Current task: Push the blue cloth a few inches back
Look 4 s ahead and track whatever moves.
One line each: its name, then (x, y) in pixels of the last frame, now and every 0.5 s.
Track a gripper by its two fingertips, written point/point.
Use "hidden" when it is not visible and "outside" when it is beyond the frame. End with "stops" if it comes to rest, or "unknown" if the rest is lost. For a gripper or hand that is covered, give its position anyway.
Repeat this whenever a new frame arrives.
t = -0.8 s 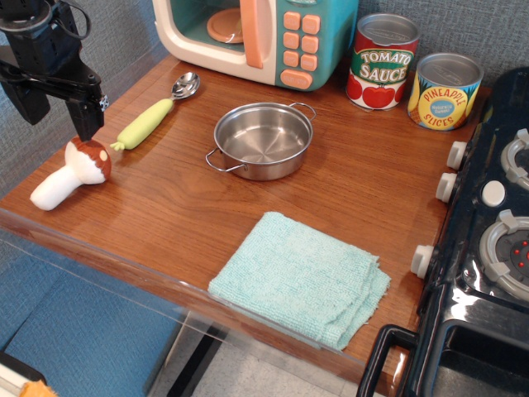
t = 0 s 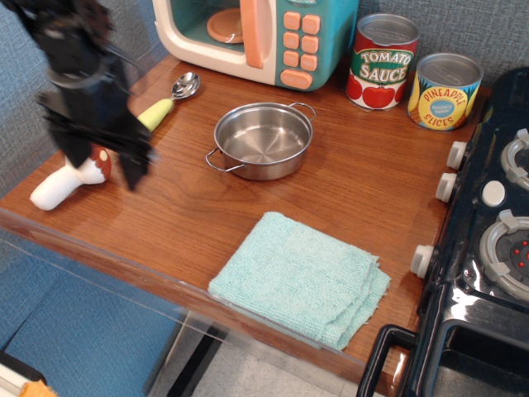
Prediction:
light blue folded cloth: (299, 279) (299, 279) (298, 278) (283, 260) (283, 230) (330, 204) (369, 182) (378, 175) (378, 176)
black robot gripper: (77, 166)/(132, 189) (184, 230)/(247, 262) (261, 287)/(322, 324) (271, 283)/(330, 314) (273, 246)/(335, 265) (323, 222)/(385, 236) (363, 199)/(423, 213) (376, 161)/(436, 178) (380, 115)/(442, 139)

